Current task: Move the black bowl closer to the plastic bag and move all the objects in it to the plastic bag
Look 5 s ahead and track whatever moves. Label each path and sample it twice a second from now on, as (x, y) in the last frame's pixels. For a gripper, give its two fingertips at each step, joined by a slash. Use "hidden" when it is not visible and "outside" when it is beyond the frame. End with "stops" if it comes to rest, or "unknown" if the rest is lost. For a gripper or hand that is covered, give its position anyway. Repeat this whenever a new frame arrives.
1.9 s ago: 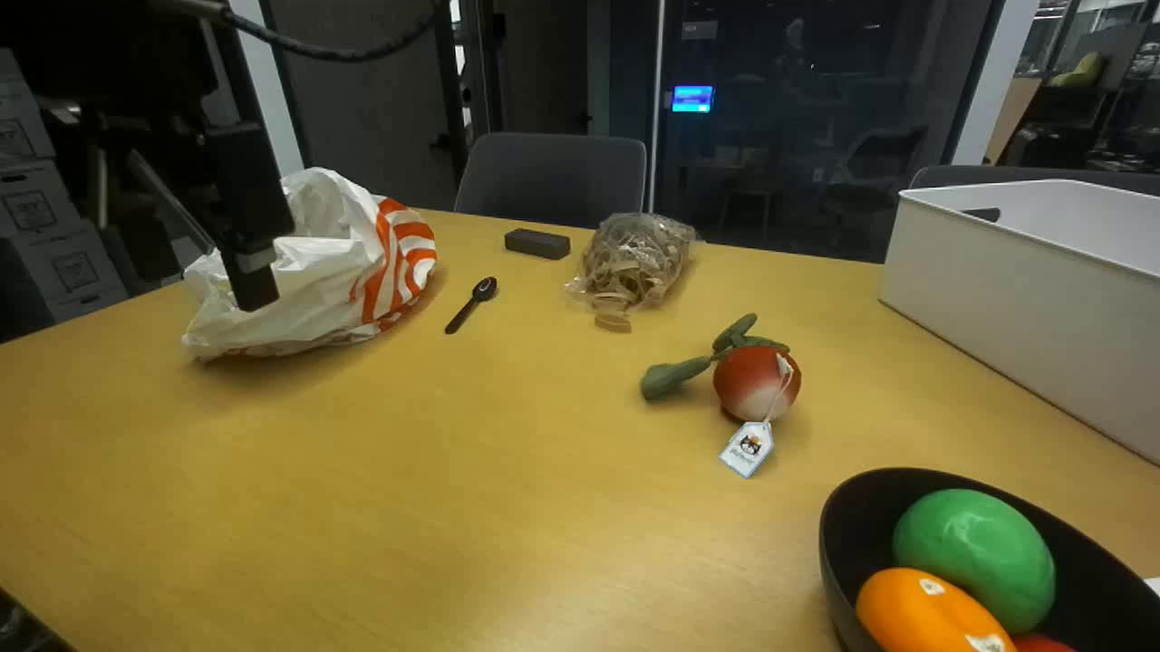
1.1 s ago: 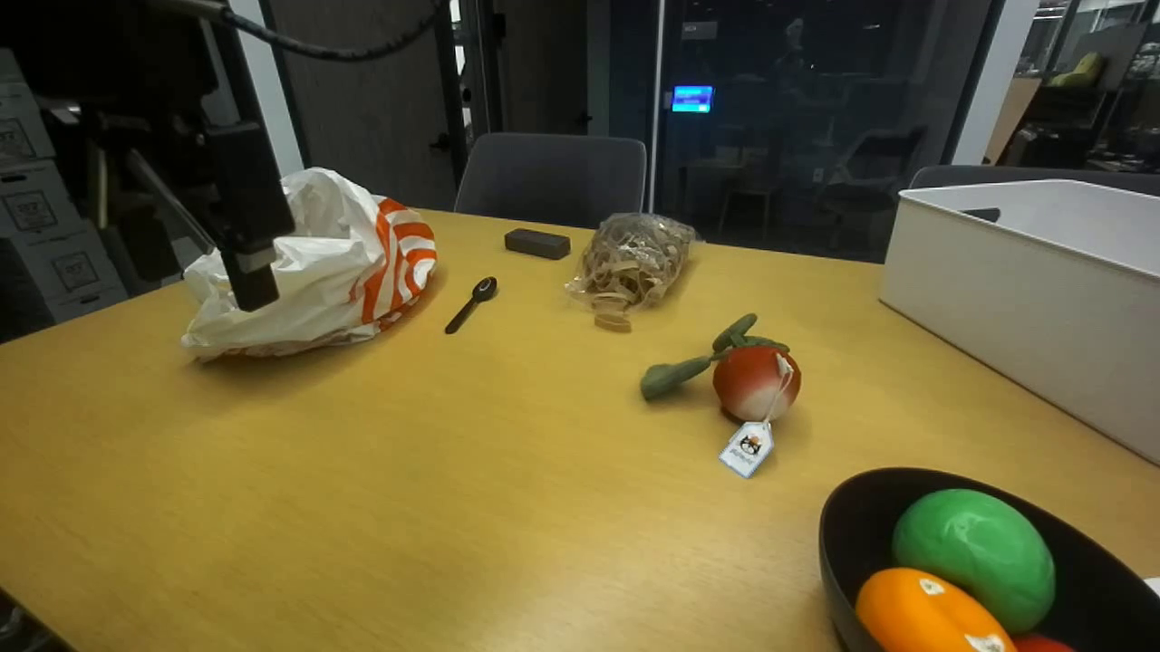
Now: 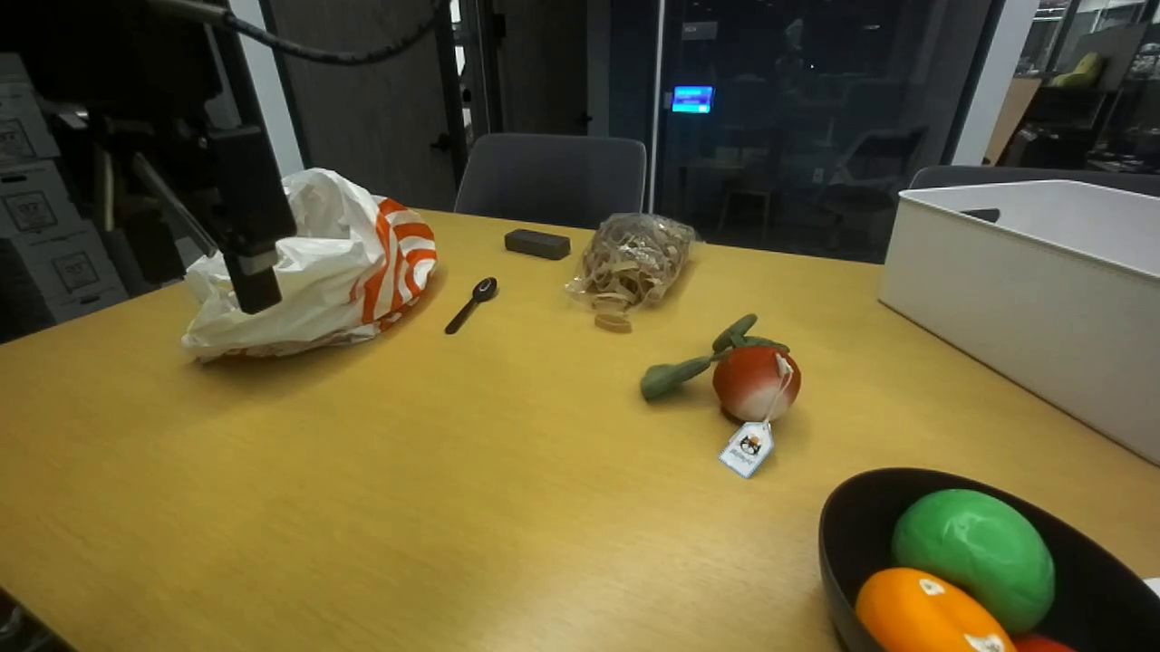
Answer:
black bowl: (1000, 605) (1000, 605) (1000, 605) (1000, 605) (1000, 605) (1000, 605) (997, 603) (876, 569) (741, 531) (609, 483) (518, 443)
green toy fruit: (973, 561) (973, 561) (973, 561) (973, 561) (973, 561) (973, 561) (973, 561) (896, 555) (789, 527) (655, 470) (561, 426)
orange toy fruit: (937, 632) (937, 632) (937, 632) (937, 632) (937, 632) (944, 637) (942, 636) (807, 556) (671, 501) (554, 473) (471, 445)
red toy strawberry: (1040, 650) (1040, 650) (1040, 650) (1040, 650) (1040, 650) (1053, 650) (1049, 650) (868, 624) (712, 591) (605, 544) (526, 496)
gripper: (264, 306)/(175, 283) (420, 379)/(358, 342) (619, 496)/(564, 427) (828, 567)/(758, 470) (917, 572)/(829, 472) (905, 583)/(822, 491) (857, 564)/(823, 521) (819, 514)/(813, 507) (677, 433)/(673, 427) (553, 427)/(549, 423) (460, 405)/(455, 402)

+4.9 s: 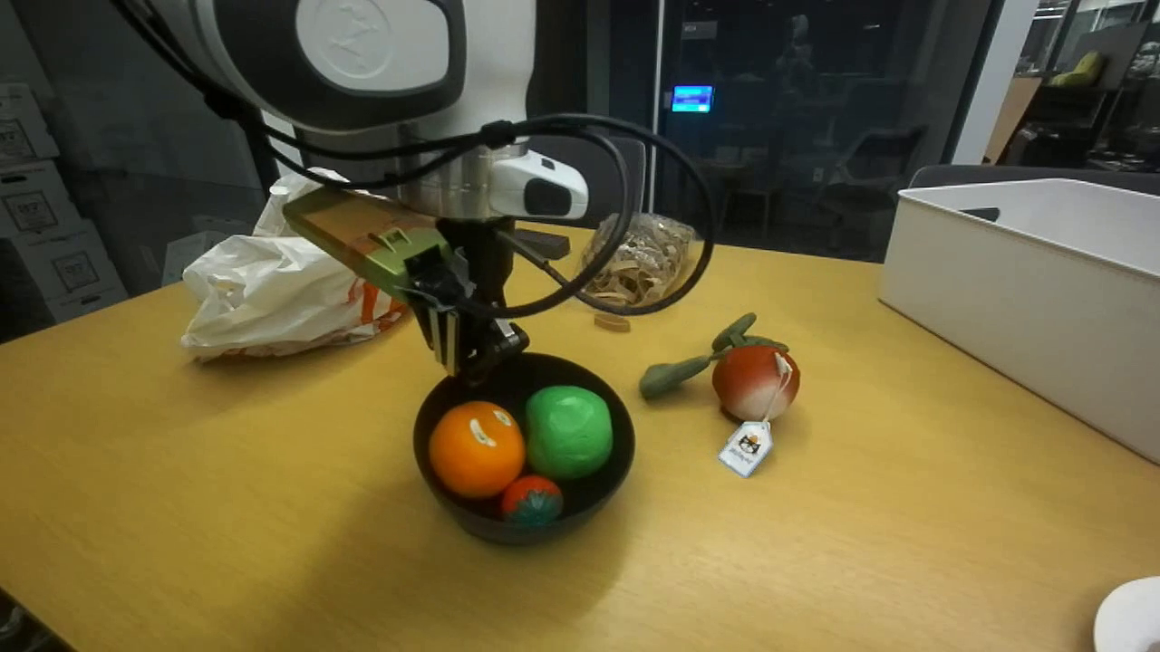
black bowl: (524, 447) (479, 412) (442, 381) (427, 371) stops
green toy fruit: (567, 431) (517, 394) (475, 363) (457, 351) (446, 346) (446, 346) (446, 346) (446, 346) (454, 352) (458, 354) (463, 329)
orange toy fruit: (477, 449) (437, 417) (404, 389) (395, 381) stops
red toy strawberry: (531, 502) (492, 457) (460, 418) (451, 401) (446, 391) stops
gripper: (468, 405)/(463, 402) (415, 383)/(410, 381) (384, 362)/(378, 361) (358, 346)/(351, 345) (363, 349)/(322, 343) (391, 303)/(324, 283) (402, 299)/(348, 275) (453, 328)/(406, 307) (473, 361)/(430, 339) (465, 365)/(432, 346) (464, 356)/(432, 334)

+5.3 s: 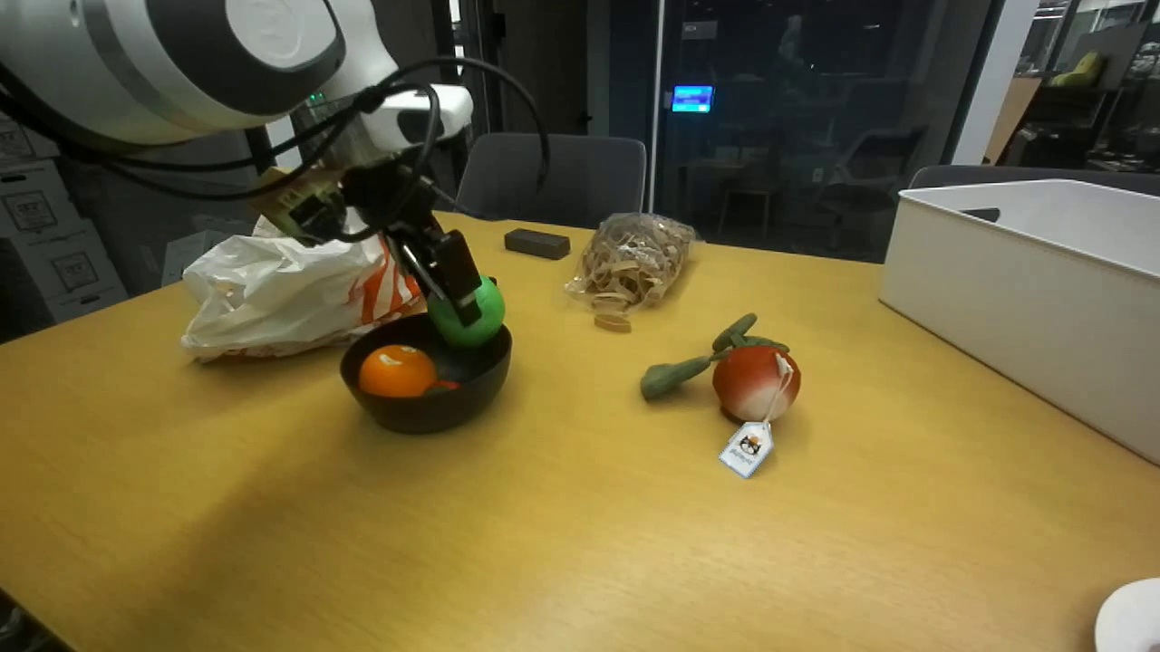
green toy fruit: (466, 310) (399, 218) (334, 170) (272, 188) (242, 197) (279, 187) hidden hidden hidden hidden hidden
gripper: (471, 321)/(437, 301) (439, 219)/(396, 208) (332, 155)/(279, 147) (262, 188)/(205, 187) (257, 187)/(202, 197) (308, 180)/(257, 194) (332, 187)/(272, 200) (402, 218)/(345, 222) (425, 284)/(371, 277) (450, 328)/(403, 310) (458, 357)/(415, 334)

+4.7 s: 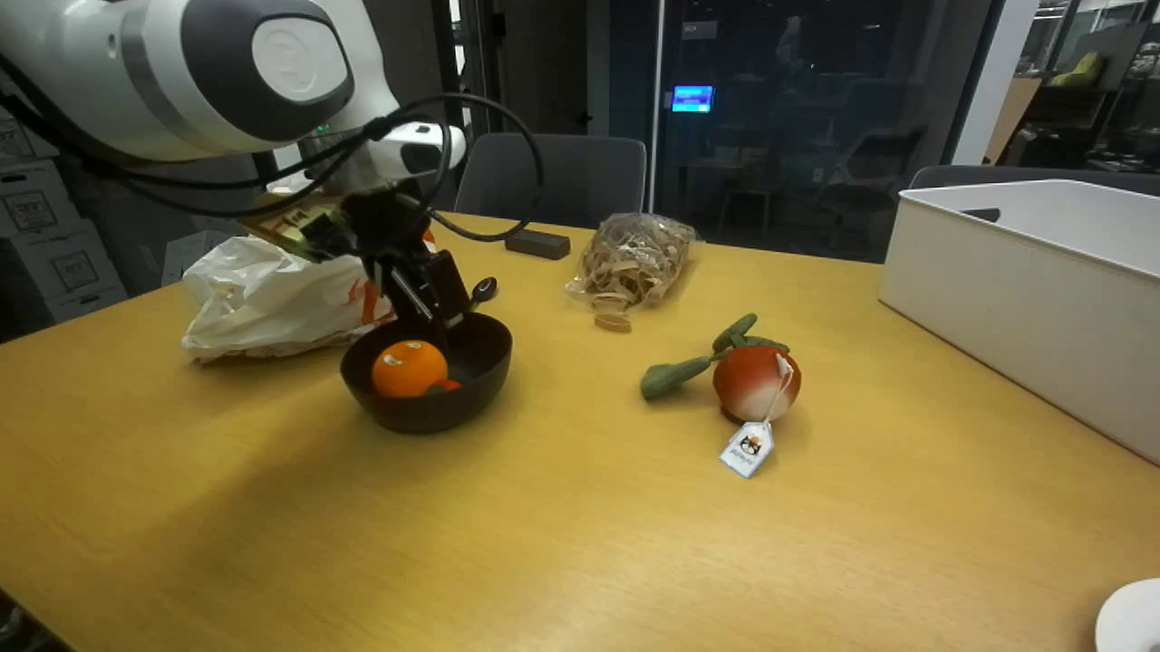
orange toy fruit: (410, 373) (409, 374) (399, 384) (399, 385) (399, 386) (399, 386) (394, 360) (382, 296) (371, 232) (348, 200) (314, 206)
gripper: (456, 343)/(411, 322) (459, 365)/(416, 341) (449, 376)/(428, 363) (443, 374)/(422, 359) (420, 355)/(382, 328) (408, 372)/(370, 345) (413, 391)/(382, 368) (422, 366)/(391, 344) (428, 248)/(390, 232) (324, 176)/(275, 167) (250, 193)/(194, 192)

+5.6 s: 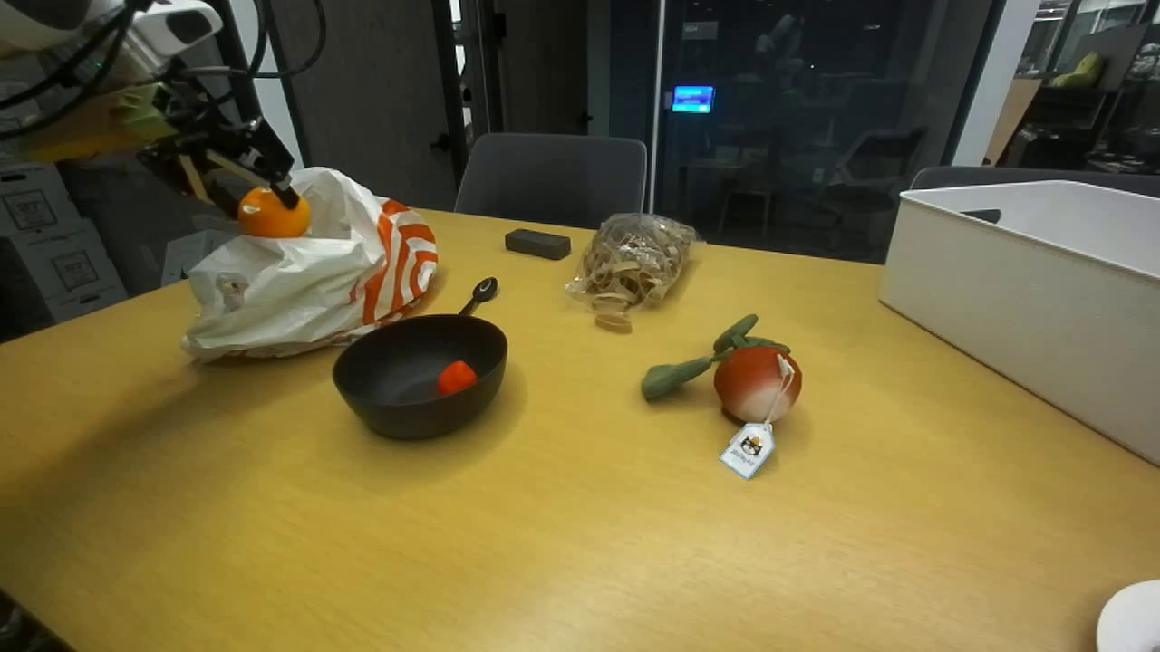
red toy strawberry: (455, 380) (455, 380) (455, 380) (455, 380) (455, 380) (455, 380) (455, 380) (455, 380) (456, 380) (461, 367) (437, 254)
gripper: (293, 203)/(243, 213) (335, 217)/(290, 229) (349, 227)/(293, 236) (422, 279)/(372, 268) (437, 326)/(397, 297) (421, 322)/(391, 277) (441, 347)/(411, 307) (457, 384)/(429, 346) (462, 393)/(443, 368) (463, 381)/(449, 362) (451, 258)/(430, 245)

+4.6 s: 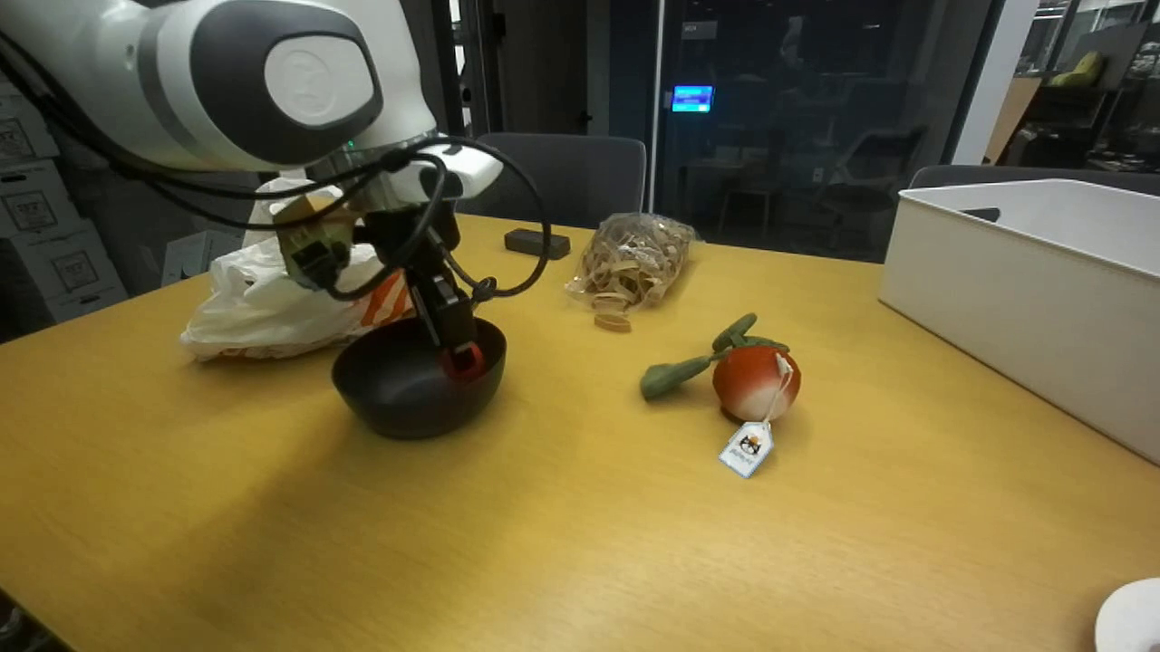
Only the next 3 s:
red toy strawberry: (462, 362) (424, 231) (283, 170) (275, 181) (321, 205) hidden hidden
gripper: (465, 367)/(450, 349) (432, 225)/(409, 216) (292, 165)/(264, 165) (262, 177)/(234, 184) (328, 197)/(302, 204) (345, 234)/(303, 242) (360, 203)/(311, 205)

